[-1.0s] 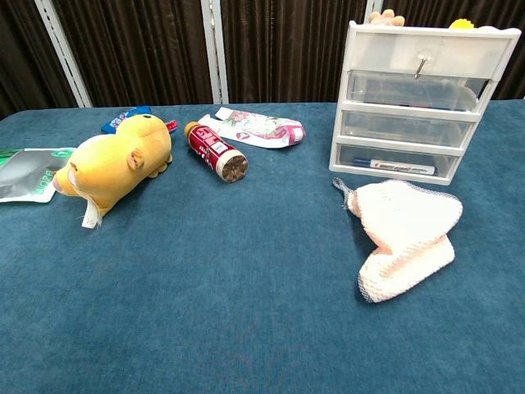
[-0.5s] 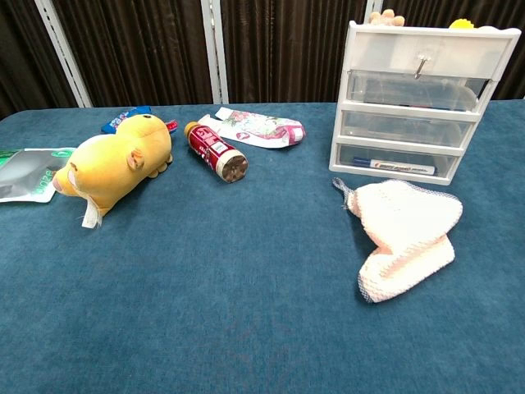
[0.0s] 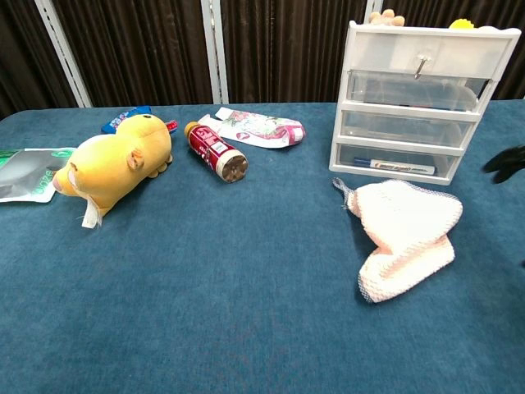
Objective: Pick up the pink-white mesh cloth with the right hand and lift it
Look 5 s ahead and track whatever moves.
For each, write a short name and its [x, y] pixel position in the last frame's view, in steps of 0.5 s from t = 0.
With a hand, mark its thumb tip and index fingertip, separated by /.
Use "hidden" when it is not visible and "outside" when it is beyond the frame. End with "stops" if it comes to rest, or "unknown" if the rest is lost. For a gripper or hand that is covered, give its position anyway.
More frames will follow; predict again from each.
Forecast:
pink-white mesh cloth: [405, 234] [405, 234] [402, 240] [407, 257] [440, 171] [462, 118] [477, 83] [479, 92] [482, 87] [473, 106] [444, 141]
grey and black robot hand: [522, 264]/[484, 170] [423, 268]/[402, 186] [390, 275]/[381, 209] [375, 236]/[381, 215] [409, 151]/[419, 125] [436, 96]/[450, 71] [452, 58]/[468, 34] [454, 71]/[470, 46] [458, 65]/[475, 41] [462, 72]/[478, 48] outside

